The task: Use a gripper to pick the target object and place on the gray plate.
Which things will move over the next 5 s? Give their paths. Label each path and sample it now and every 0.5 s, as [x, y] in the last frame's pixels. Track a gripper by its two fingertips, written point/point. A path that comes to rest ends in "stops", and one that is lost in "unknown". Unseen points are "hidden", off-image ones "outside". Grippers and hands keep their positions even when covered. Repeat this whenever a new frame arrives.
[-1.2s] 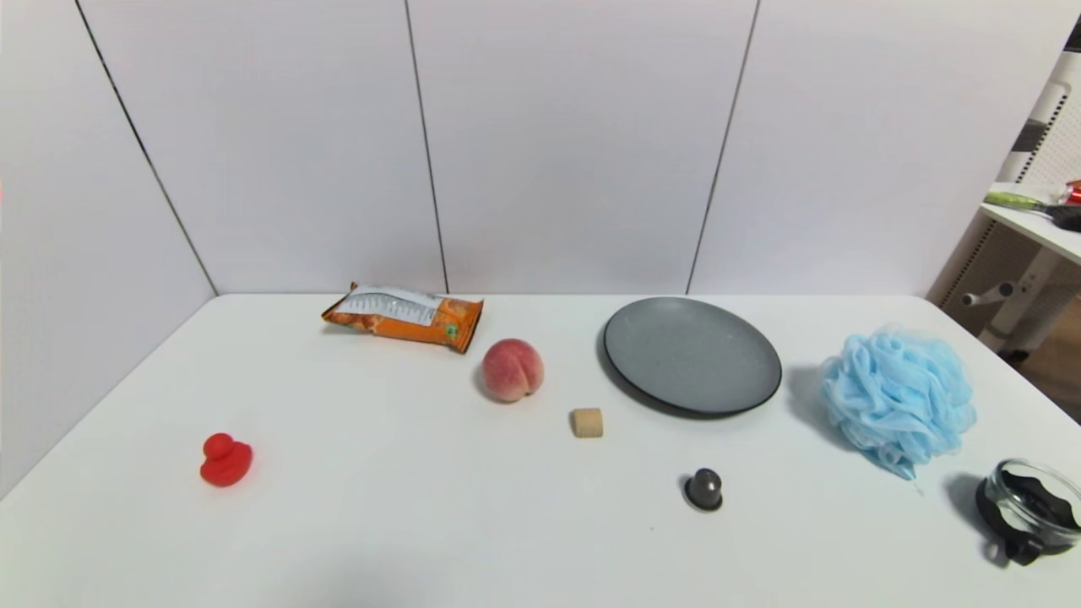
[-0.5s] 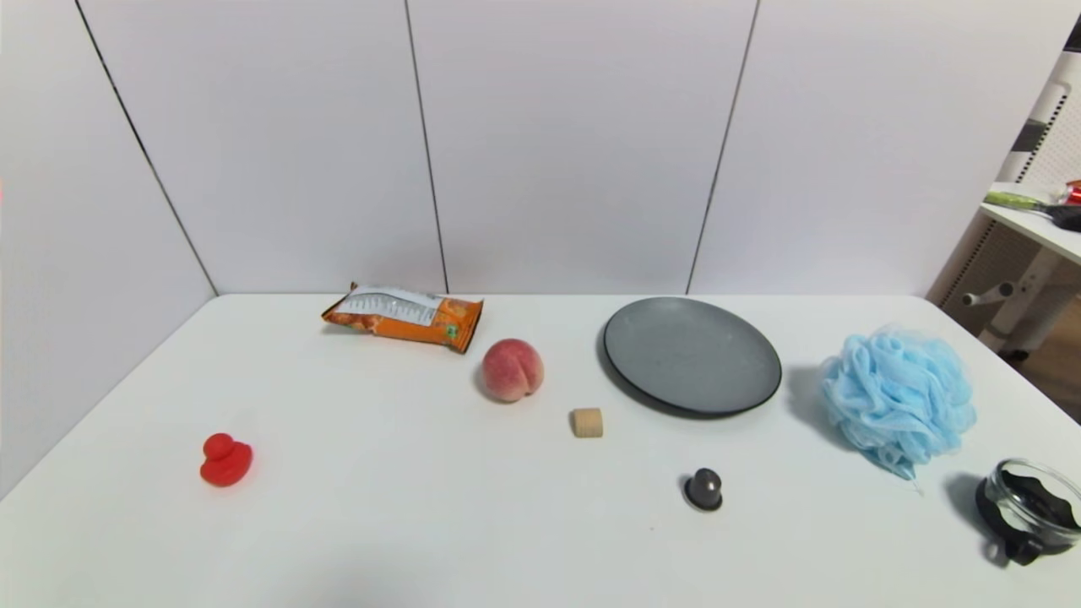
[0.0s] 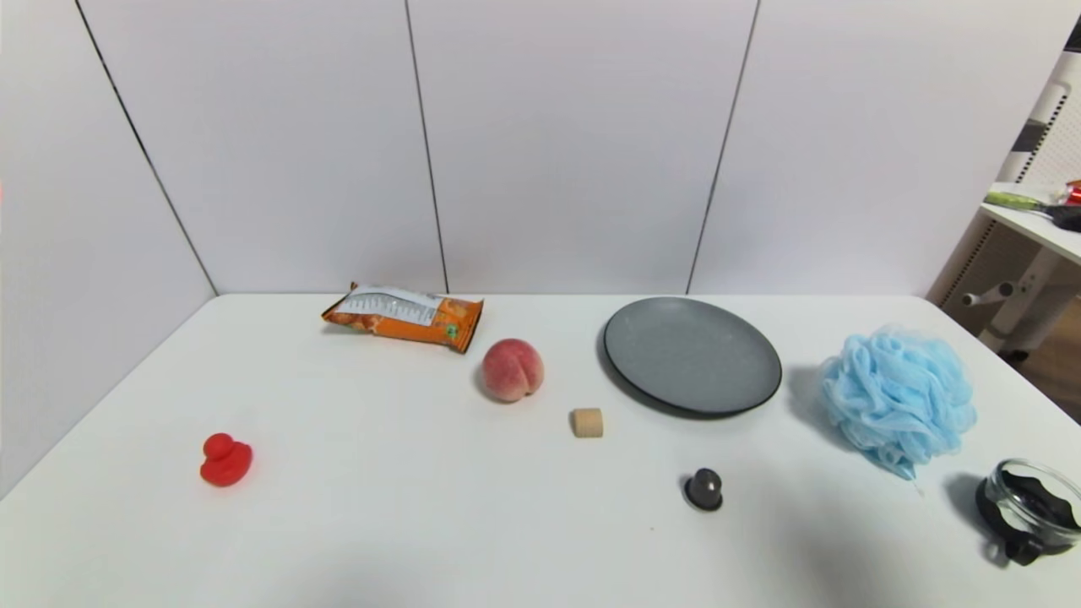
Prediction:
light blue bath pouf: [897, 399] [897, 399] [897, 399] [897, 396] [899, 387] [902, 388] [905, 388] [900, 385] [873, 363] [783, 287] [706, 271]
black robot gripper: outside [1005, 161]/[1019, 151] [939, 337]/[966, 320] [877, 378]/[898, 365] [856, 357]/[875, 352] [856, 375]/[876, 366] [858, 390]/[877, 379] [869, 390]/[879, 381] [859, 370]/[863, 363] [792, 292]/[797, 287] [722, 274]/[727, 269]

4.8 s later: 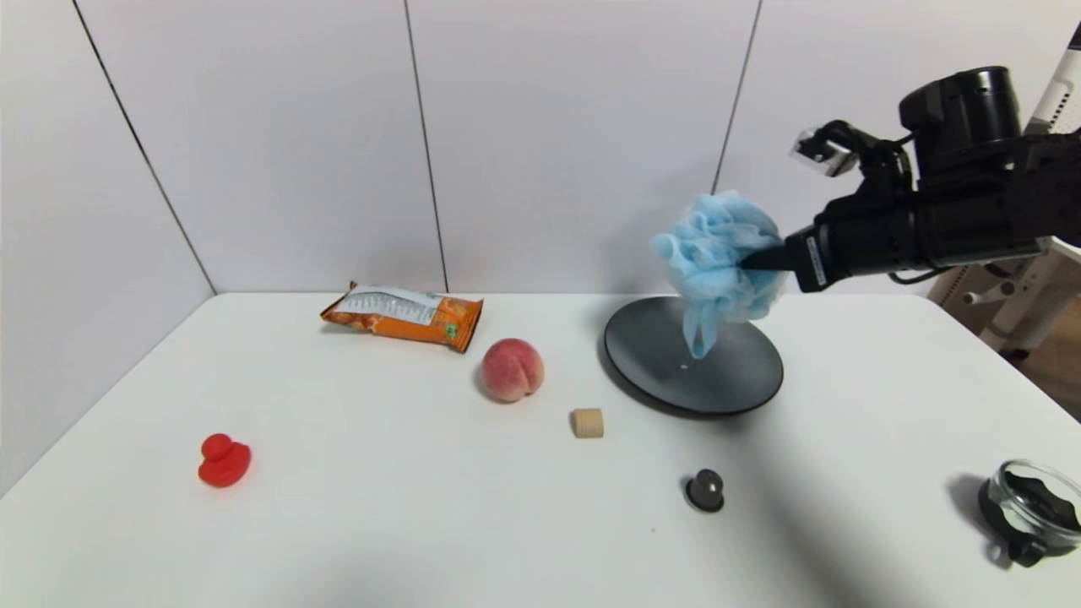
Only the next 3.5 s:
light blue bath pouf: [720, 260] [686, 287] [686, 315] stops
black robot gripper: [736, 265]/[741, 260] [700, 287]/[705, 282] [692, 293]/[703, 287] [785, 239]/[796, 232] [894, 176]/[903, 169] outside outside outside

